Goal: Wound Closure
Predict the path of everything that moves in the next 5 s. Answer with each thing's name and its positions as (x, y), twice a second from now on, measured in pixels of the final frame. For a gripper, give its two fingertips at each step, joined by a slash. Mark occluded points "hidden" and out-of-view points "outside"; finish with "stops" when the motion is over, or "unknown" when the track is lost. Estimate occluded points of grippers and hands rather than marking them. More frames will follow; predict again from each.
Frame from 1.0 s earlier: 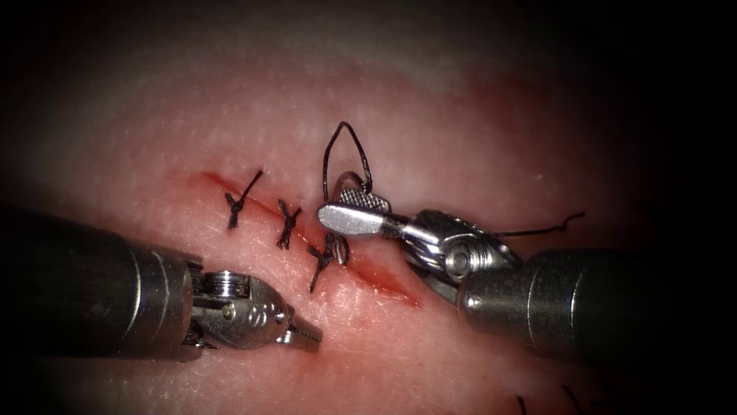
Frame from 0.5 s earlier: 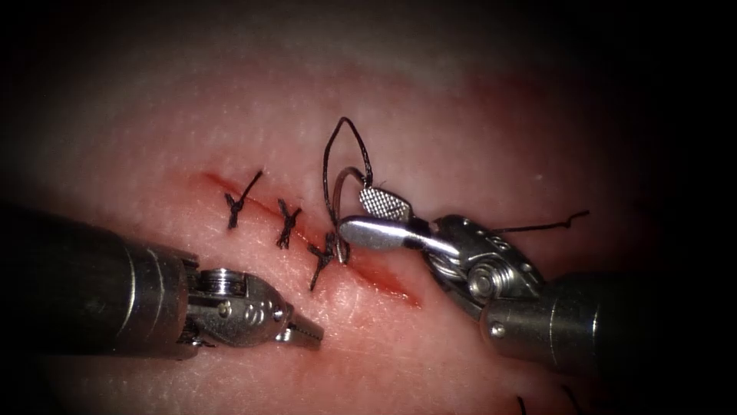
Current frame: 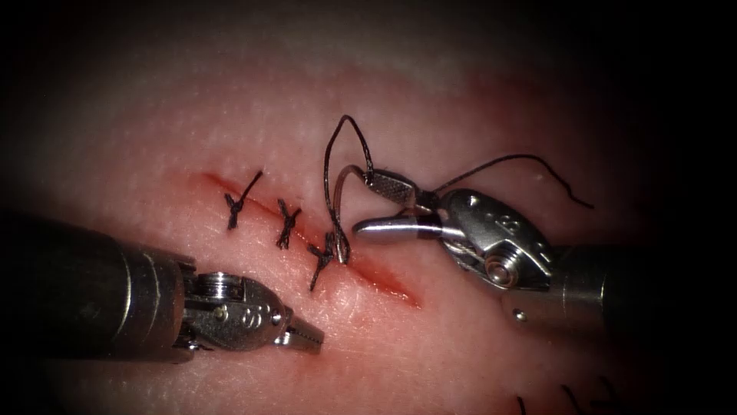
curved suture needle: (342, 207) (342, 207) (342, 207) (343, 209) (350, 211) (378, 217) (397, 209) (403, 204) (398, 222) (381, 240) (373, 253)
black suture thread: (417, 178) (415, 175) (416, 174) (415, 171) (416, 170) (430, 179) (436, 178) (443, 172) (441, 176) (438, 184) (432, 193)
left gripper: (324, 337)/(319, 350) (321, 338)/(316, 351) (320, 339)/(316, 353) (322, 339)/(317, 354) (325, 342)/(319, 357) (326, 354)/(321, 368) (332, 355)/(327, 370) (337, 357)/(332, 372) (335, 360)/(329, 376) (335, 365)/(329, 380) (333, 372)/(327, 387)
right gripper: (354, 228)/(367, 178) (346, 217)/(352, 161) (325, 210)/(328, 152) (321, 199)/(322, 164) (329, 190)/(330, 175) (363, 186)/(368, 170) (386, 178)/(393, 162) (390, 172)/(398, 159) (385, 191)/(391, 181) (367, 201)/(377, 190) (357, 220)/(365, 212)

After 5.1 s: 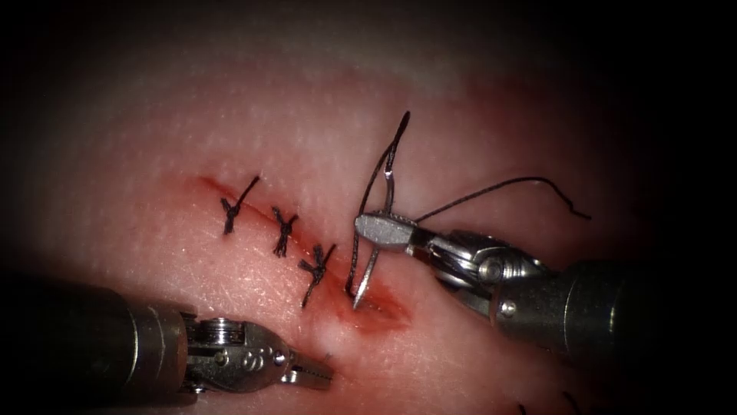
curved suture needle: (371, 256) (346, 279) (328, 289) (362, 280) (365, 265) (369, 250) (373, 235) (371, 252) (364, 278) (333, 326) (325, 347)
black suture thread: (431, 195) (424, 199) (407, 204) (450, 195) (452, 188) (453, 180) (455, 173) (458, 184) (456, 197) (436, 216) (440, 216)
left gripper: (333, 373)/(327, 388) (335, 372)/(329, 387) (337, 368)/(332, 383) (341, 348)/(336, 362) (337, 350)/(332, 364) (333, 352)/(329, 367) (329, 354)/(325, 369) (331, 361)/(326, 376) (332, 366)/(326, 381) (333, 360)/(328, 373) (334, 361)/(329, 375)
right gripper: (355, 224)/(363, 217) (326, 272)/(333, 267) (312, 293)/(319, 289) (332, 296)/(357, 267) (339, 255)/(360, 230) (345, 213)/(364, 192) (352, 172)/(367, 154) (356, 186)/(365, 177) (349, 212)/(356, 207) (317, 271)/(324, 266) (319, 281)/(325, 278)

